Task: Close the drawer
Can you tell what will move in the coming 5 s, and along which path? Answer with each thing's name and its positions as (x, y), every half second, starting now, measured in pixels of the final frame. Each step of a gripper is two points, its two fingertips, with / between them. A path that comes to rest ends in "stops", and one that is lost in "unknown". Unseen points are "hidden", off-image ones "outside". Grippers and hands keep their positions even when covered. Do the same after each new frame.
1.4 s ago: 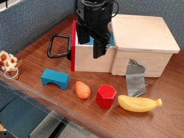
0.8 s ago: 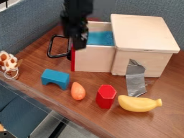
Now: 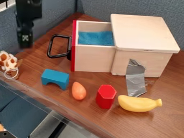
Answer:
wooden drawer with red front and black handle: (91, 46) (91, 46) (91, 46) (91, 46) (91, 46) (91, 46) (91, 46) (92, 46) (96, 47) (103, 48) (106, 48)
black robot gripper: (26, 47)/(26, 36) (30, 56)/(31, 45) (32, 53)/(32, 48) (35, 51)/(35, 48) (40, 51)/(40, 48) (50, 52)/(50, 49) (63, 52)/(63, 49) (64, 50)/(64, 48) (71, 45)/(71, 42) (79, 40)/(79, 38) (83, 44)/(82, 42)

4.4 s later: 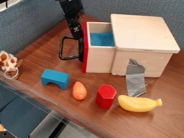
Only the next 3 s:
wooden drawer with red front and black handle: (103, 48) (106, 48) (111, 48) (117, 48) (122, 49) (127, 49) (128, 49)
black robot gripper: (78, 39)/(78, 37) (82, 43)/(82, 41) (88, 47)/(88, 44) (95, 47)/(94, 44) (102, 43)/(101, 40) (107, 39)/(107, 37) (108, 40)/(107, 38)

